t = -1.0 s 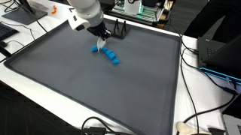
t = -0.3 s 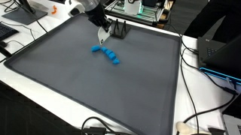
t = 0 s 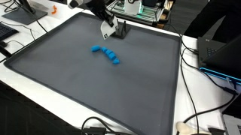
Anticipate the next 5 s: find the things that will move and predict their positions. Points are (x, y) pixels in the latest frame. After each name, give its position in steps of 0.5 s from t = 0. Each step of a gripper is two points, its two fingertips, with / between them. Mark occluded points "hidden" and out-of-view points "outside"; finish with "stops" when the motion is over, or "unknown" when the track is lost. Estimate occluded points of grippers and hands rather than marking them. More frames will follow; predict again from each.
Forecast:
white dough scraper: (109, 28) (114, 24) (120, 21) (121, 24) (119, 27) (118, 28) (116, 28) stops
gripper: (111, 26)/(111, 26) (116, 22)/(117, 22) (122, 20)/(122, 20) (123, 23)/(124, 24) (122, 27)/(122, 27) (120, 28)/(120, 28) (118, 29)/(118, 30) stops

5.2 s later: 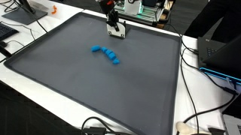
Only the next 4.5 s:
gripper: (118, 31)/(118, 31) (119, 31)/(119, 31) (121, 29)/(119, 34) (120, 26)/(116, 34) (121, 25)/(117, 32) (123, 22)/(119, 29) (119, 16)/(115, 23) (112, 6)/(114, 11) outside/(114, 3) (100, 2)/(116, 5)

